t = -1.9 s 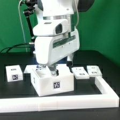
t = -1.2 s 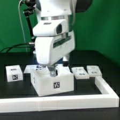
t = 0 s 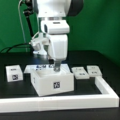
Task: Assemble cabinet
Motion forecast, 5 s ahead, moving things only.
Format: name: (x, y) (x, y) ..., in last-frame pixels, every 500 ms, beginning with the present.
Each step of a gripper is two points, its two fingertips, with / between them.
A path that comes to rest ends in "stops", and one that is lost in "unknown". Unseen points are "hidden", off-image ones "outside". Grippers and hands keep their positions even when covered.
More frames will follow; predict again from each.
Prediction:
white cabinet body: (52, 81) (52, 81) (52, 81) (52, 81) (52, 80) (51, 80) (50, 80) (57, 82) (67, 85) (78, 87) (85, 87)
gripper: (56, 71)/(51, 64) (56, 70)/(50, 64) (55, 67)/(46, 61) (55, 71)/(47, 65) (55, 76)/(48, 69) (52, 74)/(50, 71) (51, 73)/(51, 72) (57, 74)/(56, 74) (72, 80)/(72, 79) (85, 83)/(85, 82) (90, 83)/(90, 82)

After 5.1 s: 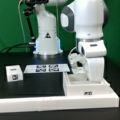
white cabinet door: hidden (94, 71) (94, 71) (94, 71) (94, 71) (94, 71) (94, 71) (94, 71) (94, 71) (89, 67) (84, 66)
gripper: (90, 83)/(90, 82) (89, 83)/(87, 78) (89, 70)/(84, 64) (89, 64)/(85, 58) (91, 67)/(89, 61) (93, 68)/(91, 62) (95, 71)/(93, 64) (94, 69)/(93, 67) (94, 69)/(94, 68) (89, 64)/(89, 63) (82, 64)/(81, 63)

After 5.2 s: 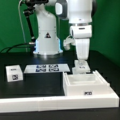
white cabinet door: (82, 66) (86, 67) (86, 66) (87, 69) (88, 71) (89, 73) (90, 77) (91, 79) stops
gripper: (81, 64)/(81, 63) (85, 64)/(84, 64) (85, 64)/(85, 63) (86, 67)/(86, 66) (86, 68)/(86, 67) (88, 71)/(87, 70) (89, 75)/(89, 74) (90, 76)/(90, 76) (90, 76)/(89, 75) (90, 77)/(88, 70) (87, 70)/(85, 63)

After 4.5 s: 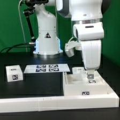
white cabinet door: (80, 73) (80, 73) (80, 73) (80, 73) (80, 73) (79, 73) (79, 73) (78, 71) (75, 67) (71, 65) (71, 67)
gripper: (90, 77)/(88, 70) (87, 70)/(85, 63) (79, 62)/(79, 57) (76, 65)/(76, 61) (80, 71)/(79, 65) (80, 73)/(79, 69) (79, 71)/(79, 70) (79, 71)/(79, 71) (76, 63)/(76, 63) (70, 63)/(70, 62) (72, 65)/(72, 64)

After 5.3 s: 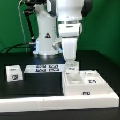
white cabinet door: (71, 67) (72, 69) (72, 70) (72, 70) (73, 72) (75, 75) (76, 78) (76, 79) stops
gripper: (72, 65)/(72, 65) (72, 66)/(72, 65) (72, 67)/(72, 67) (72, 67)/(72, 67) (72, 69)/(72, 69) (74, 73)/(74, 73) (75, 76)/(74, 75) (75, 77)/(75, 77) (75, 77)/(75, 76) (73, 73)/(71, 67) (66, 60)/(71, 58)

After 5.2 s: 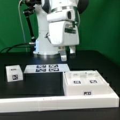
gripper: (66, 60)/(72, 58) (65, 61)/(72, 58) (61, 62)/(79, 59) (60, 63)/(81, 59) (67, 70)/(89, 67) (68, 73)/(89, 70) (67, 77)/(88, 74) (68, 81)/(88, 79) (67, 83)/(88, 80) (69, 83)/(87, 81) (75, 83)/(81, 82)

